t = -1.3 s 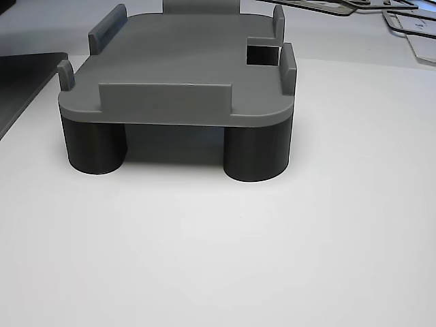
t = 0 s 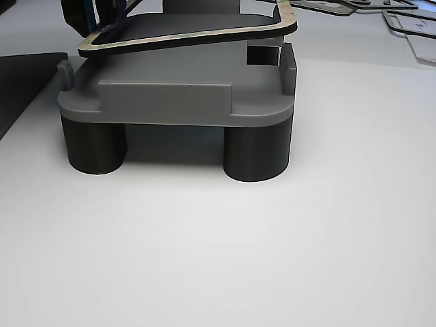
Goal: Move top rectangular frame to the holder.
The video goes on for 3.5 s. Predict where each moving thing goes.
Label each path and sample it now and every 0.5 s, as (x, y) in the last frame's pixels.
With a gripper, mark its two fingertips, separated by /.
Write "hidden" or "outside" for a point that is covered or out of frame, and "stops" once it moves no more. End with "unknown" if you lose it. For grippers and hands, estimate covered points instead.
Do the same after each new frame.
rectangular frame with tan adhesive backing: (198, 1) (189, 7) (184, 16) (183, 27) (182, 37) (184, 45) (185, 49) (185, 49)
black robot gripper: (93, 40)/(108, 37) (86, 46)/(101, 43) (74, 50)/(96, 47) (54, 52)/(95, 49) (42, 54)/(94, 50) outside outside outside

